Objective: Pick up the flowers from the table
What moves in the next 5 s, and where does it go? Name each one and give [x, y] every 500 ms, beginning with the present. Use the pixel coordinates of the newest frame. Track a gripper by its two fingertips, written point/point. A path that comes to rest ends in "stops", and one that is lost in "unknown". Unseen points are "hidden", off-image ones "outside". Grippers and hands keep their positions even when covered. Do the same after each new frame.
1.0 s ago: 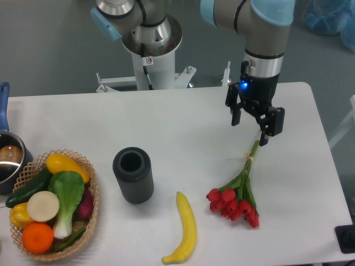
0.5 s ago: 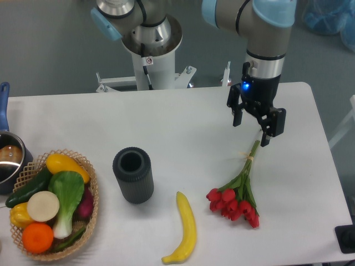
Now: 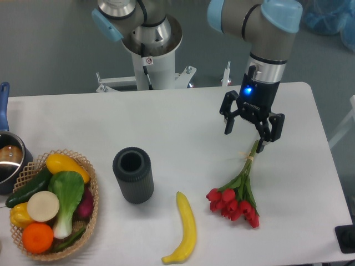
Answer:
gripper: [258, 150]/[229, 133] [270, 149]/[238, 135] [283, 167]/[252, 152] [286, 165]/[255, 151] [290, 156]/[258, 147] [277, 164]/[248, 155] [263, 174]/[235, 164] [257, 178]/[231, 168] [250, 181]/[227, 172] [242, 181]/[230, 176] [239, 179]/[230, 175]

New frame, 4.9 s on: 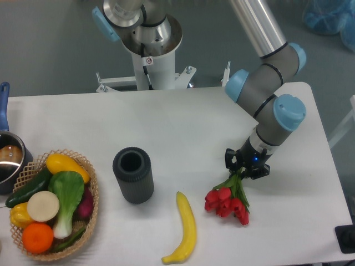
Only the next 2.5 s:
bouquet of red tulips: [234, 190] [235, 186] [232, 179] [218, 159] [208, 145] [203, 139]
gripper: [239, 179]/[230, 175] [242, 175]/[232, 171] [241, 171]/[230, 166] [228, 161]/[215, 154] [209, 153]/[196, 144] [209, 151]/[196, 142]

